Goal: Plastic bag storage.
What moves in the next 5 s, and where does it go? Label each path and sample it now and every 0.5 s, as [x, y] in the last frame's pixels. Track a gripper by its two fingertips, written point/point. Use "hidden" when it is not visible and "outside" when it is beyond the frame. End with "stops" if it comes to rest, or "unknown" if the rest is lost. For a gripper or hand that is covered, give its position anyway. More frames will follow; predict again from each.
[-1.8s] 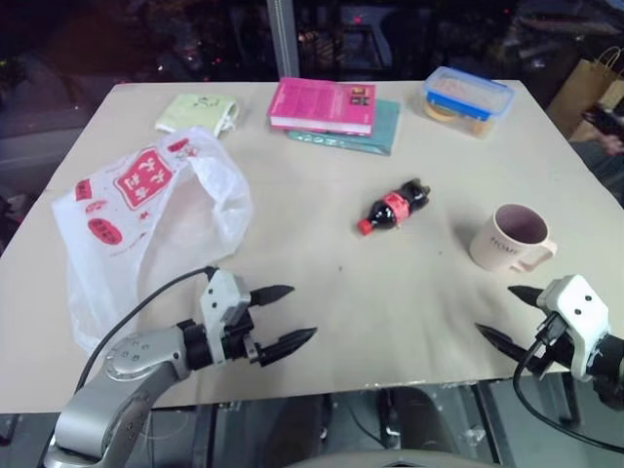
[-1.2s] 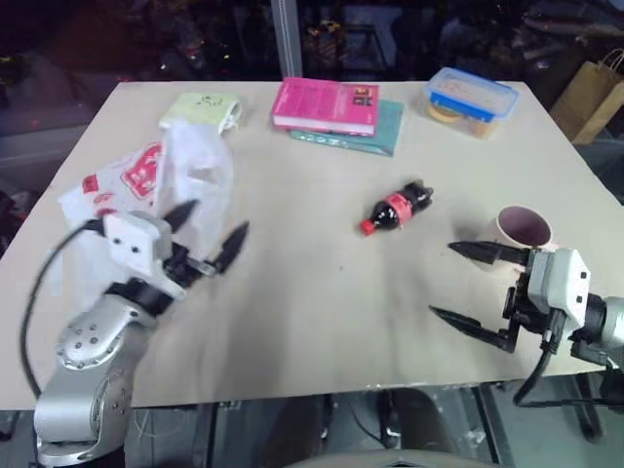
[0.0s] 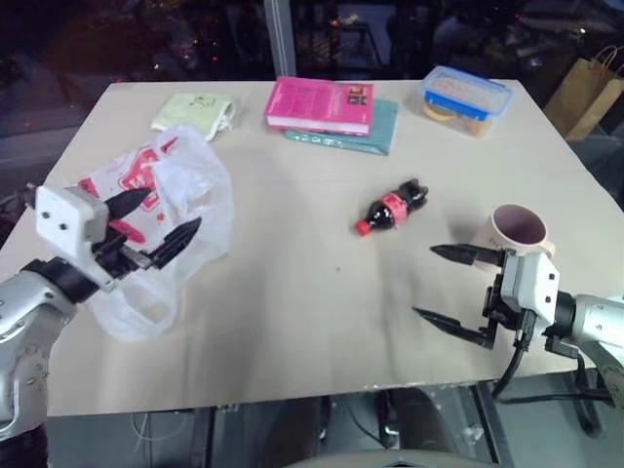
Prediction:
white plastic bag with red print: [154, 224] [157, 221] [173, 207] [222, 190] [239, 189] [233, 190] [228, 190] [225, 191] [227, 193] [224, 191] [223, 184]
small cola bottle: [396, 207] [397, 207] [399, 207] [388, 208] [399, 207] [391, 204] [383, 202] [382, 205] [386, 210] [381, 207] [305, 194]
pale pink mug: [510, 239] [513, 240] [516, 241] [505, 237] [517, 240] [507, 237] [498, 234] [492, 232] stops
left gripper: [153, 189]/[202, 217] [171, 176]/[202, 196] [205, 148]/[220, 159] [252, 135]/[257, 139] [261, 197]/[267, 200] [253, 174]/[258, 178] [244, 151]/[248, 156] [237, 140]/[241, 145] [235, 145]/[239, 149] [231, 140]/[234, 144] [237, 119]/[239, 123]
right gripper: [411, 307]/[429, 248] [409, 303]/[428, 245] [399, 283]/[422, 229] [380, 233]/[408, 187] [413, 254]/[447, 216] [406, 239]/[420, 201] [398, 224]/[393, 185] [393, 222]/[377, 183] [390, 228]/[377, 191] [384, 222]/[374, 189] [299, 216]/[306, 186]

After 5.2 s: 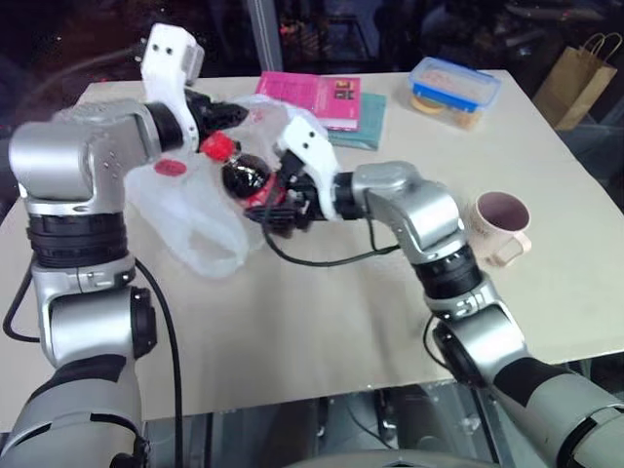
white plastic bag with red print: [224, 181] [224, 185] [232, 177] [232, 177] [248, 179] [248, 184] [253, 190] [258, 193] [262, 191] stops
small cola bottle: [255, 185] [246, 190] [322, 194] [297, 194] [280, 171] [292, 170] hidden hidden hidden hidden hidden
pale pink mug: [495, 228] [491, 227] [491, 227] [487, 225] [490, 227] [487, 226] [489, 227] [493, 228] [496, 229] [499, 230] [442, 220]
left gripper: [246, 109]/[248, 113] [254, 121]/[256, 125] [244, 104]/[246, 108] [254, 106]/[256, 110] [263, 119]/[265, 122] [283, 131]/[285, 135] [271, 143]/[273, 147] [277, 153]/[278, 157] [288, 143]/[289, 147] [298, 133]/[299, 137] [293, 123]/[294, 127]
right gripper: [245, 213]/[261, 183] [234, 220]/[253, 189] [321, 213]/[330, 189] [292, 215]/[305, 192] [264, 191]/[284, 177] [270, 186]/[292, 177] [270, 191]/[290, 181] [335, 206]/[362, 181] [414, 230]/[434, 214] [494, 254]/[506, 246] [457, 234]/[463, 229]

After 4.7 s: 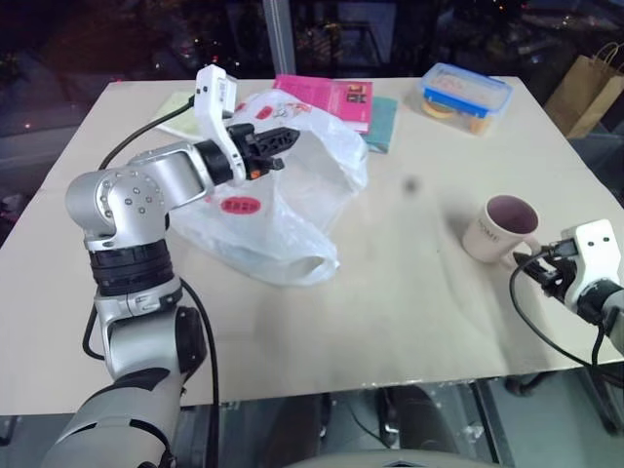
white plastic bag with red print: [267, 189] [261, 187] [255, 187] [250, 193] [253, 193] [253, 192] [250, 190] [253, 187] [254, 188] [262, 180] [275, 137]
pale pink mug: [501, 230] [402, 212] [321, 197] [267, 186] [263, 181] [265, 181] hidden hidden hidden hidden hidden
left gripper: [298, 130]/[299, 134] [290, 119]/[291, 123] [286, 117]/[287, 121] [291, 131]/[292, 135] [287, 131]/[288, 135] [281, 195]/[285, 204] [288, 283]/[297, 297] [325, 268]/[330, 275] [338, 277]/[340, 281] [318, 210]/[321, 215] [217, 52]/[222, 54]
right gripper: [513, 254]/[520, 250] [420, 222]/[425, 216] [343, 196]/[347, 190] [289, 180]/[294, 175] [301, 178]/[322, 160] [337, 165]/[356, 148] [364, 136]/[371, 129] [368, 132]/[373, 129] [371, 133]/[376, 130] [382, 125]/[387, 121] [401, 59]/[406, 55]

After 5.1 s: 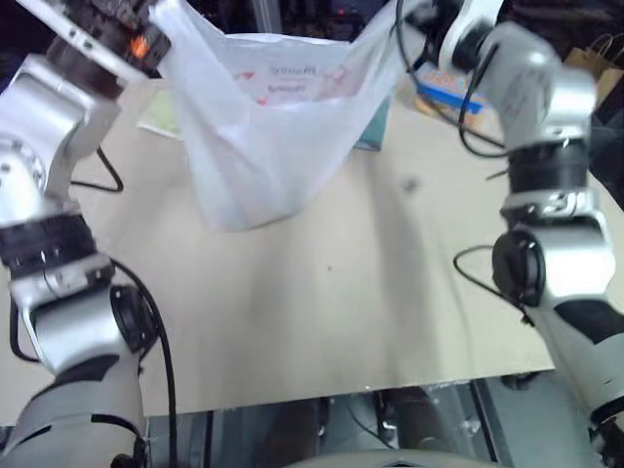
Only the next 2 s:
white plastic bag with red print: [277, 113] [330, 51] [350, 153] [364, 230] [363, 234]
left gripper: [158, 0]/[164, 0] outside outside [276, 265]/[285, 274] [219, 279]/[250, 304]
right gripper: [406, 18]/[410, 13] outside outside [466, 304]/[477, 291] [475, 321]/[503, 284]

